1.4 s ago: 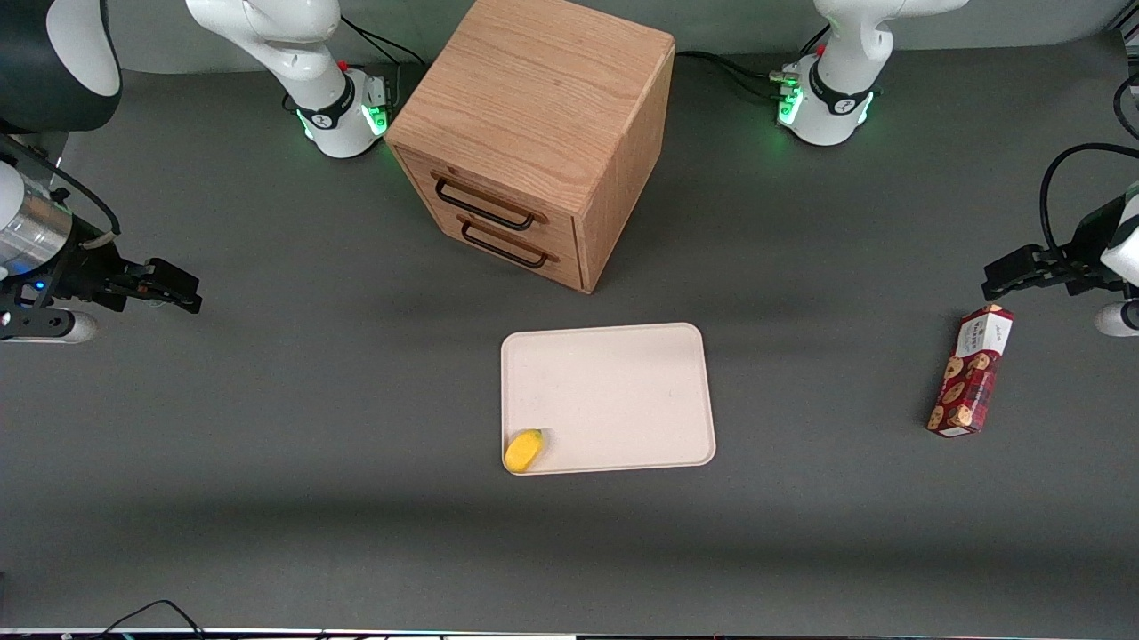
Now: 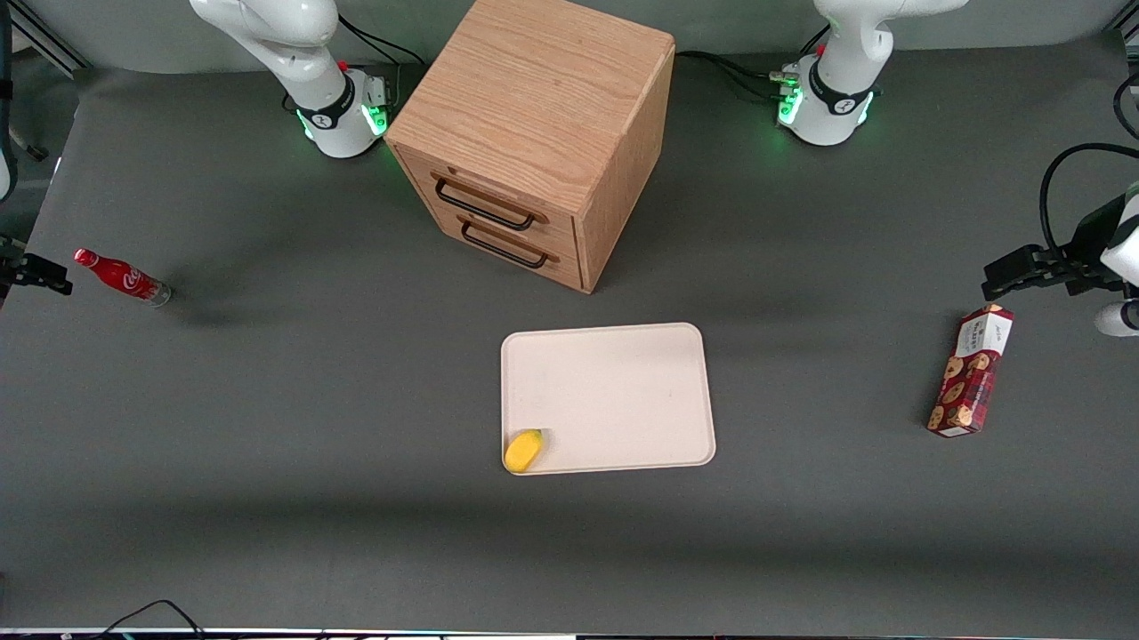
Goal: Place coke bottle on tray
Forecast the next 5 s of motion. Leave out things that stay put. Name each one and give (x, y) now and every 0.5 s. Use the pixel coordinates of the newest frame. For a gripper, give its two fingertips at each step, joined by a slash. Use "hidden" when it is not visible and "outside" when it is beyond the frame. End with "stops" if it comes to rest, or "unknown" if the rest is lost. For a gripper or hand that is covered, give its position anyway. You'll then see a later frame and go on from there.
red coke bottle: (125, 277) (125, 277) (125, 277) (125, 277) (125, 279) (128, 283) (132, 285) (144, 286) (338, 282) (476, 322) (500, 345)
gripper: (9, 295)/(69, 293) (49, 273)/(99, 268) (62, 267)/(111, 262) (77, 268)/(112, 264) (91, 272)/(108, 270) (93, 282)/(111, 280) (25, 289)/(47, 287) (93, 276)/(119, 278) (300, 269)/(324, 275) (451, 300)/(472, 307) (497, 348)/(516, 356)

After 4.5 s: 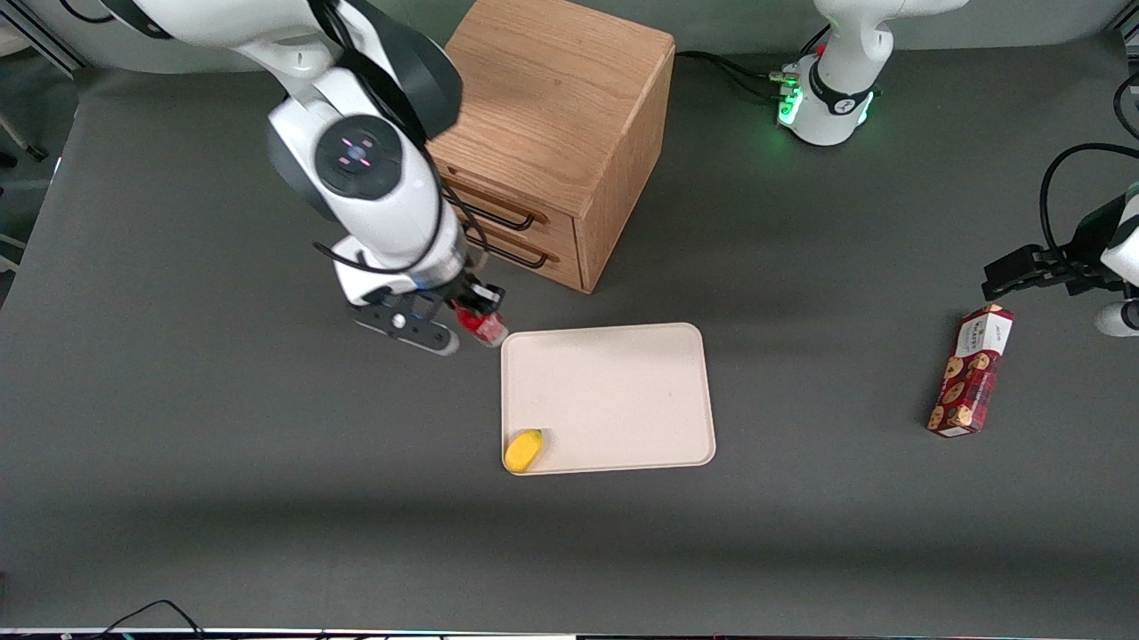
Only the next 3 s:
red coke bottle: (481, 324) (501, 346) (521, 368) stops
gripper: (455, 302)/(476, 309) (499, 350)/(518, 357) (513, 362)/(532, 368) (504, 362)/(535, 373) (457, 355)/(513, 367) (280, 341)/(347, 344) (114, 304)/(185, 300)

